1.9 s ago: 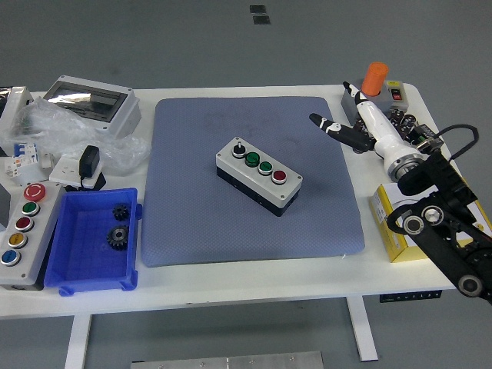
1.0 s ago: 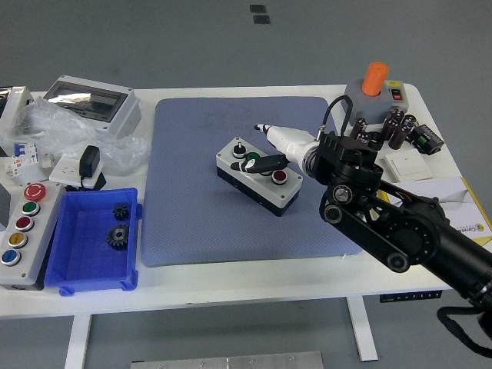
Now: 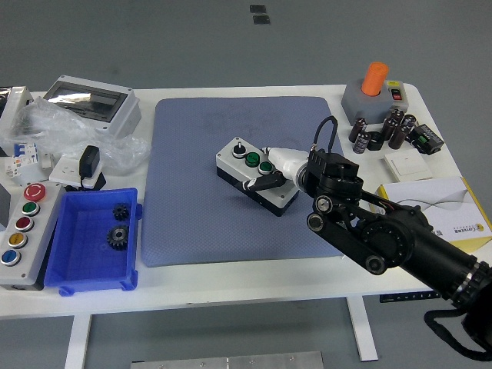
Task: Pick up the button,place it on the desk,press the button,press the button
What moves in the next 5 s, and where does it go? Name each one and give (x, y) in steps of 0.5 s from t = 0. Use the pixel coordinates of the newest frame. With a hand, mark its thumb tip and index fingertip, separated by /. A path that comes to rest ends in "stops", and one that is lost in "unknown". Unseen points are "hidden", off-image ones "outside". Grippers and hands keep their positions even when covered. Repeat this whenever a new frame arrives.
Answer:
grey push-button control box: (259, 176) (259, 176) (258, 177) (255, 175) (253, 163) (236, 165) (230, 176) (235, 184) (242, 185) (246, 184) (249, 184)
white and black robot hand: (238, 186)/(261, 149) (244, 193)/(260, 149) (250, 196)/(259, 148) (251, 193)/(256, 147) (255, 184)/(252, 134) (245, 188)/(234, 137) (240, 199)/(223, 149) (246, 206)/(225, 159) (251, 206)/(232, 161) (254, 204)/(237, 159) (257, 201)/(238, 160)

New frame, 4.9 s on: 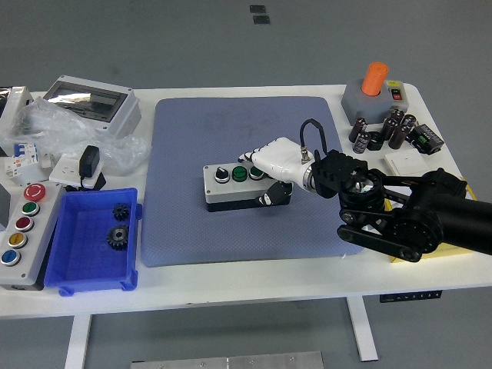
white and black robot hand: (256, 201)/(238, 160) (259, 201)/(238, 159) (262, 200)/(240, 157) (266, 197)/(244, 155) (271, 197)/(246, 155) (277, 193)/(250, 148) (290, 190)/(266, 143) (300, 196)/(282, 159) (299, 186)/(283, 164) (298, 182)/(284, 163) (301, 166)/(285, 148)

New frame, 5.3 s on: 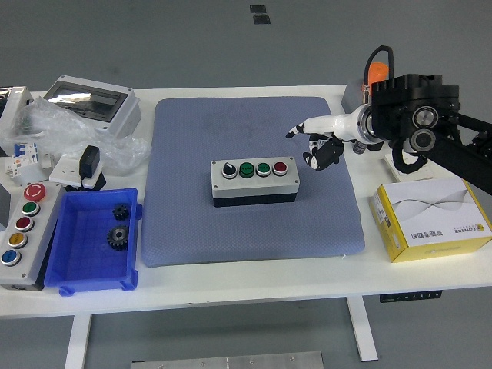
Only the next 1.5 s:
white and black robot hand: (304, 155)/(287, 137) (327, 83)/(324, 36) outside outside

